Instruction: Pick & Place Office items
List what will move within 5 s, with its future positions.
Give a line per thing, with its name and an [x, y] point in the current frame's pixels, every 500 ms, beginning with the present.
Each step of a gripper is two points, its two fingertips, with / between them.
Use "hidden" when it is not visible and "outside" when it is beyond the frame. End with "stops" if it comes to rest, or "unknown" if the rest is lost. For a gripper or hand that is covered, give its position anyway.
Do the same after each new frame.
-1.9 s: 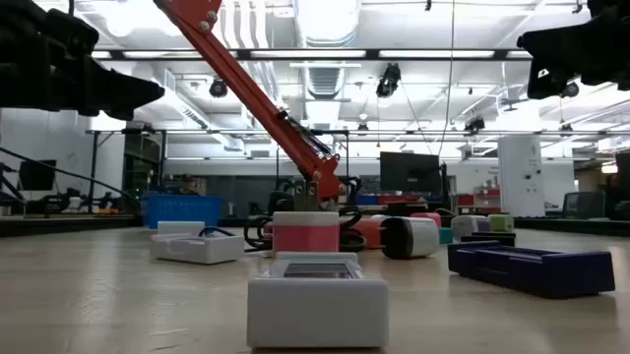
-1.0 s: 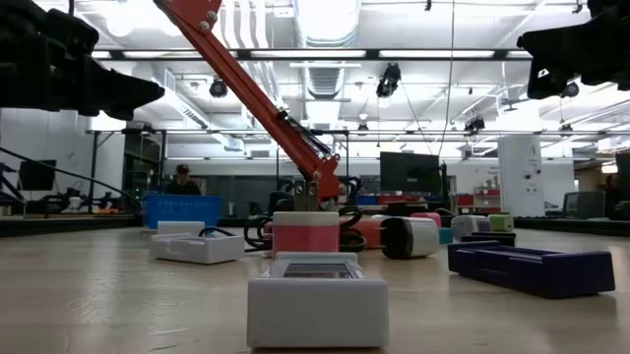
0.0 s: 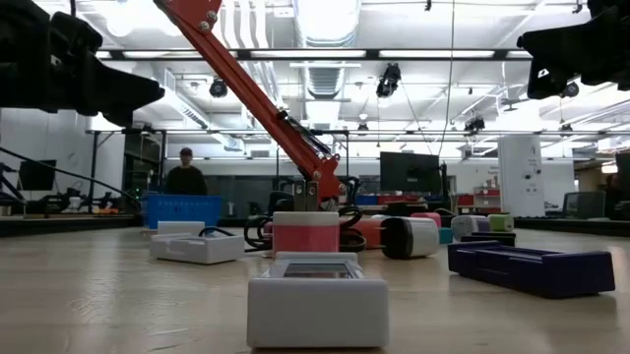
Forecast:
robot's left gripper: [165, 95]/[159, 89] [165, 91]/[159, 85] [166, 92]/[160, 85] [166, 88]/[159, 81] [169, 93]/[156, 76] [168, 107]/[154, 94] [161, 126]/[151, 113] [163, 137]/[154, 126] stops
robot's right gripper: [521, 42]/[520, 43] [521, 40]/[520, 41] [521, 35]/[520, 36] [514, 50]/[512, 52] [501, 93]/[488, 113] [484, 134]/[472, 144] [490, 191]/[473, 191] [491, 201]/[474, 199] [486, 227]/[466, 222] [479, 238]/[458, 230] [474, 236]/[464, 233]

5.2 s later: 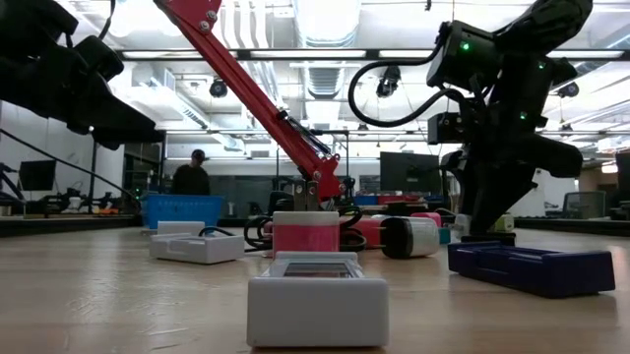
purple and white charger: [470, 226] [462, 209] [437, 177] [376, 127] [361, 130] [357, 104] [349, 95] [328, 108] [309, 119] [306, 113] [304, 110]
robot's left gripper: [163, 139]/[154, 129] [170, 122]/[162, 111] [179, 119]/[173, 111] [192, 114]/[190, 107] [219, 104]/[219, 96] [251, 126]/[252, 121] [289, 125]/[289, 119] [295, 125]/[291, 119] [300, 119]/[297, 113] [302, 119]/[301, 113] [304, 119]/[304, 114]
robot's right gripper: [475, 237]/[466, 234] [469, 232]/[462, 228] [436, 176]/[433, 173] [369, 128]/[370, 129] [354, 128]/[355, 129] [351, 101]/[351, 104] [346, 86]/[346, 90] [321, 115]/[320, 120] [304, 111]/[303, 116] [302, 107]/[301, 112] [300, 104]/[299, 109]

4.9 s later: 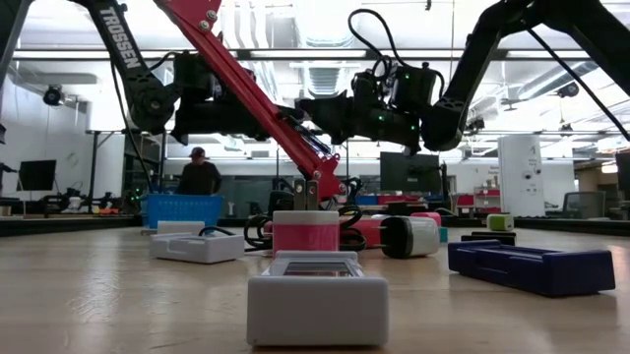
robot's left gripper: [304, 119]/[304, 114] [309, 118]/[309, 112] [309, 118]/[310, 114] [311, 116]/[312, 114] [313, 112]/[313, 110] [315, 112]/[314, 104] [315, 114]/[314, 106] [312, 119]/[310, 112] [306, 114]/[307, 108] [289, 126]/[290, 120] [288, 129]/[286, 122]
robot's right gripper: [300, 104]/[299, 109] [299, 103]/[297, 108] [297, 104]/[296, 109] [297, 104]/[296, 109] [297, 104]/[295, 109] [296, 103]/[295, 108] [295, 117]/[294, 122] [298, 115]/[297, 120] [298, 123]/[296, 127] [301, 129]/[300, 133] [300, 119]/[299, 123]

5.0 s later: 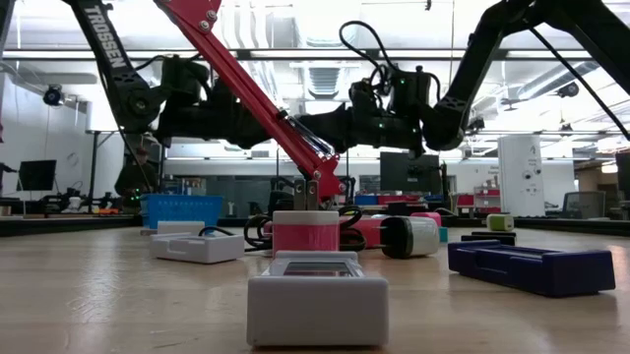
purple and white charger: hidden hidden [301, 122] [302, 121] [304, 120] [304, 120] [304, 120] [303, 119] [299, 112] [278, 117] [257, 121]
robot's left gripper: [288, 129]/[286, 122] [298, 124]/[297, 117] [306, 133]/[307, 127] [313, 129]/[314, 123] [315, 125]/[315, 122] [315, 124]/[316, 122] [316, 124]/[316, 122] [314, 128]/[315, 126] [310, 122]/[310, 120] [293, 135]/[293, 133] [262, 134]/[262, 132]
robot's right gripper: [300, 119]/[299, 123] [298, 116]/[298, 120] [298, 115]/[297, 120] [298, 115]/[297, 119] [298, 116]/[298, 121] [298, 117]/[297, 122] [299, 115]/[297, 125] [299, 115]/[297, 126] [313, 112]/[313, 122] [343, 124]/[341, 135] [409, 102]/[399, 115]

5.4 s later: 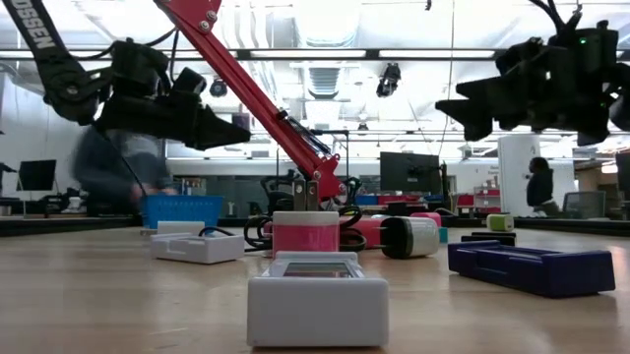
purple and white charger: [240, 125] [232, 141] [218, 158] [196, 175] [185, 188] hidden hidden hidden hidden hidden hidden
robot's left gripper: [250, 138]/[250, 135] [242, 161]/[244, 159] [211, 165]/[214, 163] [184, 185]/[188, 184] [171, 203]/[173, 204] [164, 218]/[165, 219] [169, 215]/[171, 216] [173, 203]/[176, 205] [173, 181]/[176, 181] [175, 174]/[175, 170] [178, 179]/[175, 173]

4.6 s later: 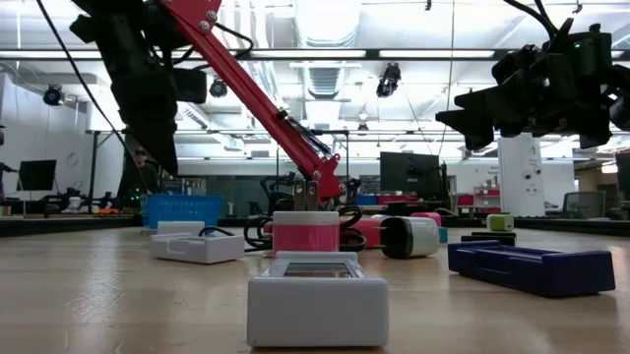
robot's left gripper: [174, 174]/[173, 169] [180, 185]/[176, 180] [182, 201]/[179, 199] [177, 197]/[177, 197] [169, 194]/[169, 193] [173, 214]/[173, 214] [180, 233]/[180, 233] [191, 231]/[191, 231] [192, 226]/[192, 226] [196, 193]/[196, 193] [196, 198]/[192, 201]

